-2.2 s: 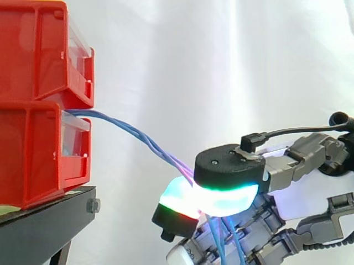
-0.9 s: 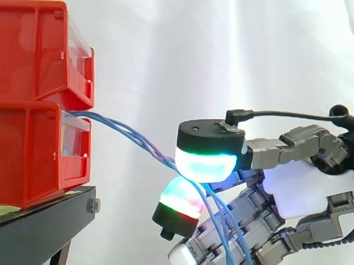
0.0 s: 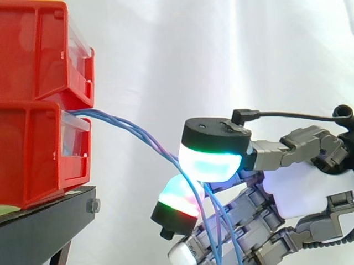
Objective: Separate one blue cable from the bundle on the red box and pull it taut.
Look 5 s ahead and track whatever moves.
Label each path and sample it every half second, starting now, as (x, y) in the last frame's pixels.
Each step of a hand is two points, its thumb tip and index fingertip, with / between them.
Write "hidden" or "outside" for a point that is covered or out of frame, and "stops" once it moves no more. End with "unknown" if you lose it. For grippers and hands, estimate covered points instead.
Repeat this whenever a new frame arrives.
blue cable: (171, 157) (172, 161) (172, 165) (170, 162) (169, 160) (170, 160) (170, 166) (170, 166) (171, 168) (179, 160) (214, 128)
blue cable: (169, 158) (170, 158) (161, 164) (137, 169) (119, 170) (121, 169) (122, 169) (122, 169) (119, 169) (122, 169) (134, 168)
blue cable: (177, 163) (179, 166) (178, 172) (166, 171) (146, 163) (148, 163) (146, 166) (146, 166) (145, 166) (151, 161) (161, 151)
robot hand with glowing fingertips: (200, 172)/(185, 184) (192, 162)/(186, 183) (195, 170)/(186, 184) (197, 172)/(184, 185) (198, 166)/(184, 184) (190, 152)/(186, 183) (190, 165)/(187, 183) (192, 166)/(187, 183) (193, 168)/(186, 184) (199, 158)/(192, 174) (227, 123)/(221, 138)

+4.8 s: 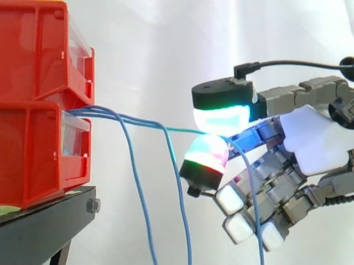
blue cable: (202, 132) (230, 121) (237, 98) (223, 74) (227, 76) stops
blue cable: (134, 167) (133, 168) (125, 167) stops
blue cable: (169, 145) (149, 160) (131, 170) stops
robot hand with glowing fingertips: (217, 128)/(211, 142) (243, 115)/(237, 131) (254, 94)/(246, 108) (244, 72)/(233, 85) stops

